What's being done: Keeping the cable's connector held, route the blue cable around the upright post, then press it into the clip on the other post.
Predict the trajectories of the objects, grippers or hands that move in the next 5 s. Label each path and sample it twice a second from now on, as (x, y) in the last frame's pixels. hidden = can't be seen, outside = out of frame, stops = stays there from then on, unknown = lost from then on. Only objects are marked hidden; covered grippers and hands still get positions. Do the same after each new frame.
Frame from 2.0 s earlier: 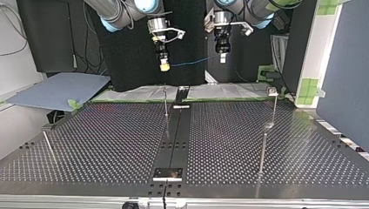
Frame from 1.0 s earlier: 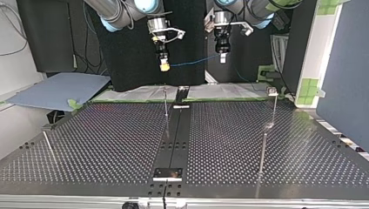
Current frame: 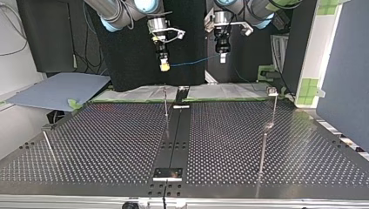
robot's right gripper: (165, 66) (165, 66) (165, 66) (165, 66) (165, 66) (165, 66) (165, 66) (165, 66) (165, 66) (165, 66) (166, 59)

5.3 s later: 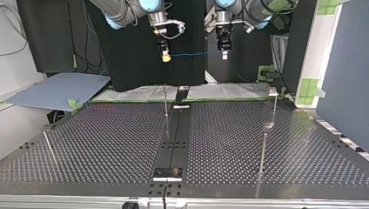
blue cable: (211, 54) (214, 58) (217, 64) (219, 78) (223, 90) (229, 97) (235, 113) (240, 128) (243, 138) (244, 142) (245, 147)
robot's left gripper: (224, 57) (223, 59) (230, 65) (236, 83) (251, 99) (266, 101) (287, 118) (292, 138) (300, 152) (311, 163) (309, 166)
robot's right gripper: (166, 57) (165, 61) (169, 76) (169, 87) (171, 93) (176, 106) (177, 121) (178, 140) (184, 150) (190, 151) (188, 150)

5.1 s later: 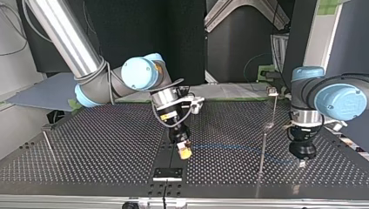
blue cable: (245, 148) (241, 148) (238, 144) (234, 140) (232, 136) (229, 133) (229, 130) (227, 127) (225, 123) (225, 121) (224, 120)
robot's left gripper: (302, 164) (283, 159) (275, 161) (273, 155) (263, 147) stops
robot's right gripper: (186, 150) (181, 146) (186, 136) (187, 121) (186, 114) (183, 102) (182, 90) (180, 81) (175, 70) (169, 64) (160, 69)

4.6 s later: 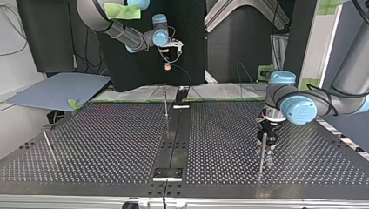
blue cable: (225, 120) (223, 120) (223, 119) (222, 117) (221, 117) (221, 116) (224, 115) (225, 114) stops
robot's left gripper: (264, 148) (265, 148) (266, 147) (267, 146) (266, 145) (266, 145) (269, 142) (271, 140) (277, 137) (279, 138) (276, 132)
robot's right gripper: (168, 65) (159, 70) (152, 72) (145, 68) (142, 66) (140, 70) (148, 68) stops

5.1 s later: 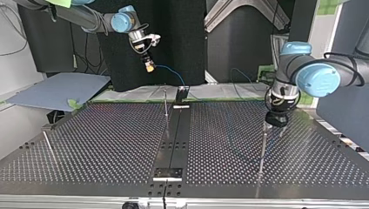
robot's left gripper: (273, 130) (272, 129) (274, 126) (279, 117) (290, 121) (283, 132) (287, 134) (279, 132) (279, 132) (278, 132) (258, 130)

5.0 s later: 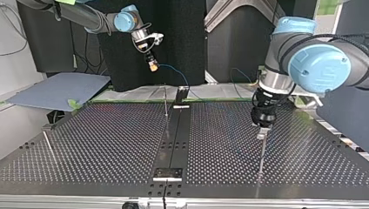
robot's left gripper: (258, 130) (236, 129) (217, 127) (227, 127) (231, 135) (233, 137) (231, 131) (232, 128) (232, 121) (224, 111) (217, 109)

